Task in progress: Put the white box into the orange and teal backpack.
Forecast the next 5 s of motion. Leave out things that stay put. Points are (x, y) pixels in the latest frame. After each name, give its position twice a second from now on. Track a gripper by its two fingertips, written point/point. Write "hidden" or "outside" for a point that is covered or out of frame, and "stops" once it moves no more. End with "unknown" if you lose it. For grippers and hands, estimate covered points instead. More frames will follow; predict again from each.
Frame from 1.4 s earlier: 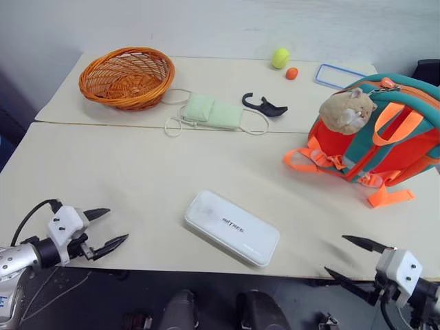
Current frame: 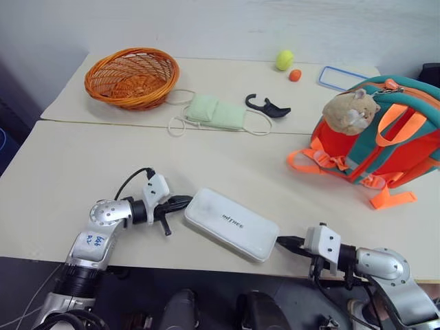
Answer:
white rectangular box: (232, 225) (234, 222) (235, 221) (234, 220) (231, 215) (226, 212) (212, 196) (194, 187) (154, 167) (125, 155) hidden
orange and teal backpack: (380, 132) (380, 132) (380, 132) (380, 132) (380, 132) (380, 132) (380, 132) (376, 130) (325, 136) (283, 149) (283, 149)
beige plush hamster keychain: (349, 112) (349, 112) (349, 112) (349, 112) (349, 112) (347, 112) (342, 110) (330, 104) (265, 109) (213, 137) (221, 140)
left gripper: (192, 200)/(192, 197) (182, 217)/(179, 214) (161, 214)/(153, 211) (187, 204)/(176, 211) (205, 204)/(195, 209) (212, 205)/(203, 209) (195, 198)/(188, 200) (177, 191)/(172, 193) (142, 173)/(139, 176) (135, 160)/(133, 163) (181, 154)/(179, 152)
right gripper: (276, 241)/(277, 238) (283, 221)/(284, 219) (293, 221)/(294, 219) (283, 233)/(284, 231) (278, 227)/(278, 225) (287, 222)/(293, 218) (350, 203)/(380, 193) (328, 164)/(348, 158) (257, 159)/(268, 155) (224, 194)/(235, 187) (236, 193)/(245, 186)

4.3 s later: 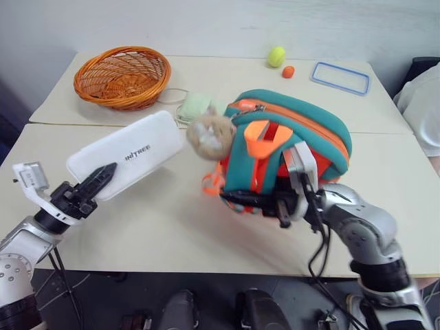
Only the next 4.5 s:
beige plush hamster keychain: (210, 135) (218, 139) (225, 142) (232, 146) (235, 151) (243, 150) (233, 132) (206, 129) (200, 160) (199, 161)
left gripper: (117, 163)/(115, 168) (163, 156)/(161, 156) (208, 150)/(207, 145) (245, 145)/(245, 132) (244, 148)/(250, 111) (232, 157)/(228, 120) (229, 145)/(222, 115) (203, 130)/(196, 120) (186, 169)/(176, 154) (164, 183)/(151, 160)
right gripper: (219, 195)/(230, 188) (231, 193)/(241, 186) (243, 192)/(252, 185) (252, 191)/(260, 184) (248, 190)/(257, 184) (249, 187)/(258, 181) (249, 185)/(258, 178) (248, 184)/(257, 178) (263, 193)/(273, 180) (285, 204)/(296, 181)

